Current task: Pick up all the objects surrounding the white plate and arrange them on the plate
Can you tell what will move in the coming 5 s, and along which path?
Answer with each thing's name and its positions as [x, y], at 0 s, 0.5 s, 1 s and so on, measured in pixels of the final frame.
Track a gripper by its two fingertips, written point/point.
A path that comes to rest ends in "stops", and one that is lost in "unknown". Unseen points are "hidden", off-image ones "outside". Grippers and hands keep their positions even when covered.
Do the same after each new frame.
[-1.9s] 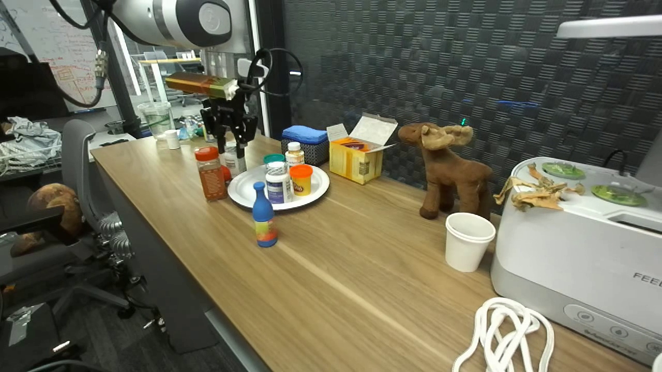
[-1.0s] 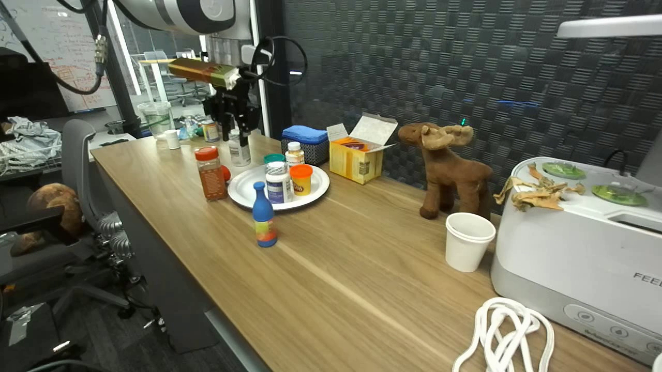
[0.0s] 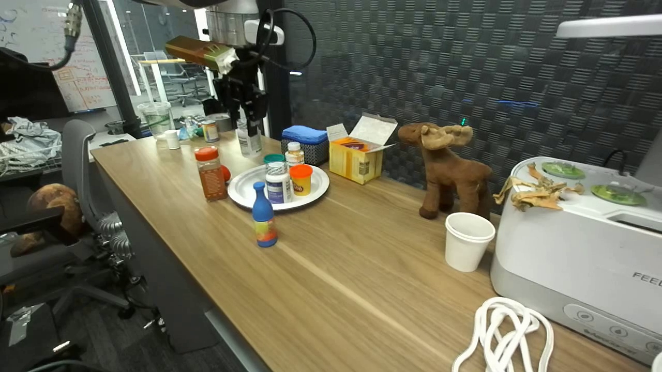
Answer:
white pill bottle with grey label: [249, 137] [250, 147] [251, 156] [251, 164] [253, 165] stops
gripper: [253, 135]/[238, 129] [260, 148]/[245, 142] [262, 162]/[247, 156] [255, 167]/[240, 161] [254, 170]/[239, 165] [259, 165]/[243, 161] [260, 166]/[240, 160] [265, 151]/[236, 144] [254, 128]/[227, 121] [225, 139]/[203, 131] [240, 150]/[220, 140]

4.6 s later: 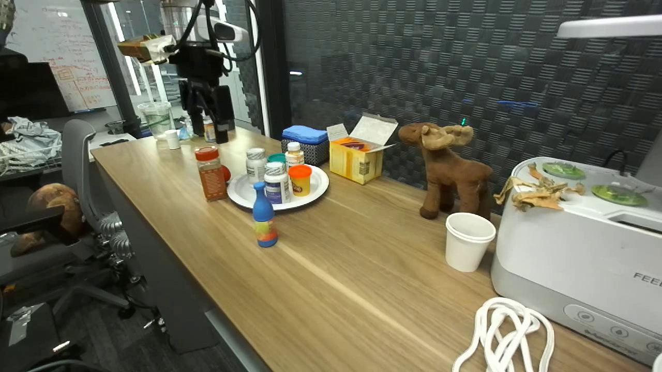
spice jar with red lid: [211, 174] [211, 174] [211, 174] [211, 174] [211, 174] [211, 174] [211, 174] [212, 174] [214, 173] [221, 160] [236, 153]
gripper: [223, 143]/[201, 134] [243, 153]/[224, 142] [243, 165]/[226, 153] [235, 163]/[223, 150] [220, 163]/[210, 150] [208, 161]/[199, 147] [208, 169]/[200, 155] [209, 169]/[203, 160] [212, 167]/[207, 160] [218, 153]/[213, 146] [233, 147]/[227, 140]

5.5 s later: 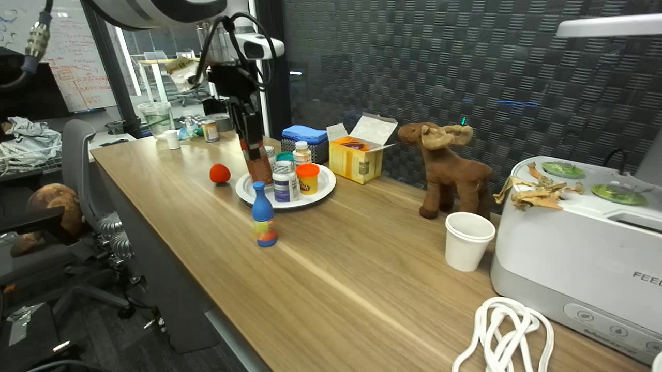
spice jar with red lid: [257, 161] [271, 158] [269, 164] [275, 163] [283, 161] [287, 163] stops
gripper: [255, 159]/[248, 151] [277, 155]/[268, 149] [274, 162]/[264, 156] [280, 158]/[269, 153] [287, 159]/[275, 155] [294, 158]/[276, 152] [287, 123]/[263, 118] [234, 129]/[215, 120] [217, 164]/[201, 151] [214, 177]/[198, 163] [219, 180]/[201, 166]

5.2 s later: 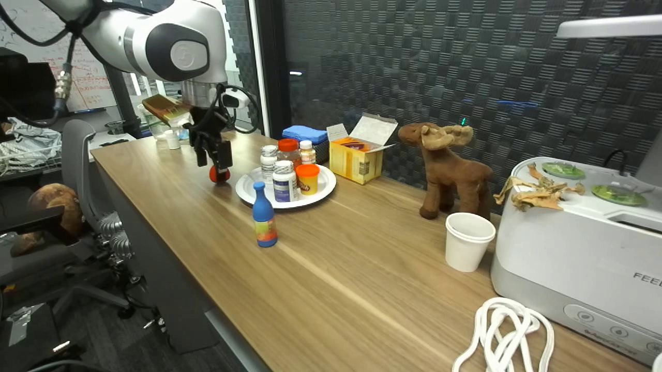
red toy tomato: [219, 174] [217, 172] [216, 163] [221, 159] [231, 163] [241, 171] [250, 179] stops
gripper: [221, 180]/[203, 166] [217, 182]/[207, 176] [218, 178]/[208, 172] [219, 160]/[207, 155] [237, 179]/[225, 175] [260, 181]/[247, 177] [269, 180]/[254, 176] [266, 175]/[239, 166] [273, 144]/[246, 134] [290, 145]/[267, 132] [280, 172]/[262, 153]

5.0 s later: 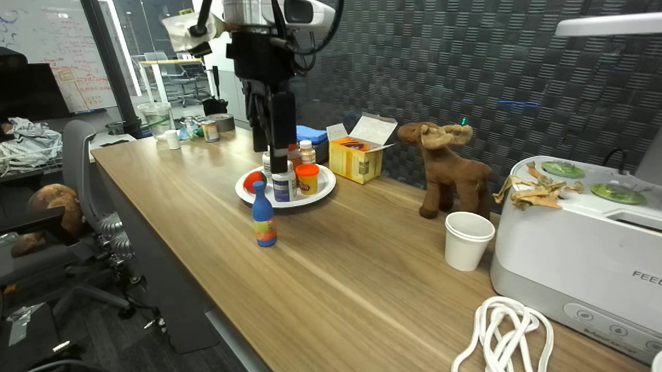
blue toy bottle: [264, 216] [264, 216] [264, 216] [268, 219] [270, 210] [260, 185] [251, 168] [253, 167] [261, 170] stops
gripper: [280, 172]/[262, 153] [262, 189]/[247, 168] [259, 197]/[244, 181] [266, 205]/[259, 199] [273, 198]/[268, 195] [258, 170]/[253, 167] [245, 150]/[240, 148] [254, 157]/[248, 154] [260, 160]/[254, 157] [262, 160]/[256, 158] [263, 164]/[257, 162]

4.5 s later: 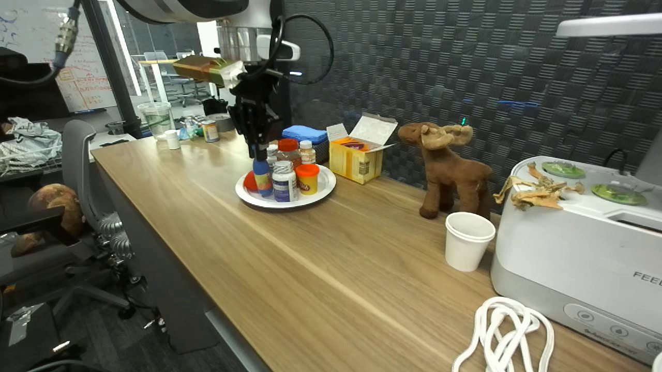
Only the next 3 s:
gripper: [262, 160]/[256, 158] [264, 164]/[257, 162] [272, 160]/[253, 153] [278, 151]/[251, 141] [286, 88]/[259, 83] [277, 49]/[249, 48] [279, 56]/[251, 54]

